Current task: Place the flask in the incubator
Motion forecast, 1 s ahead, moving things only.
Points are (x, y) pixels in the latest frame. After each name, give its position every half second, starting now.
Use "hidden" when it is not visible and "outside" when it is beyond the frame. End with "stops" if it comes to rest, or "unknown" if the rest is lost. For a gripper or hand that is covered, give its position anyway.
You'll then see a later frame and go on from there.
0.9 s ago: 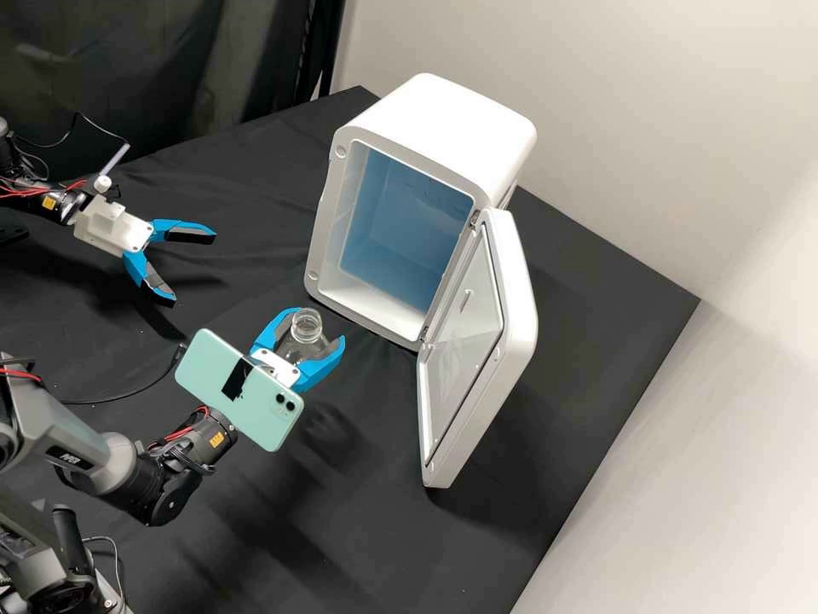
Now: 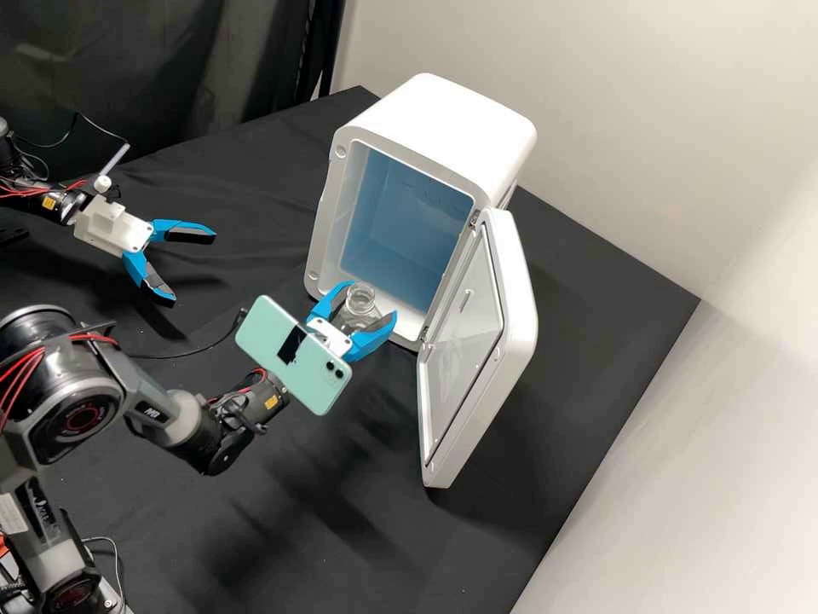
clear flask: (357, 317) (366, 281) (378, 262)
robot's right gripper: (374, 319) (392, 268) (402, 266)

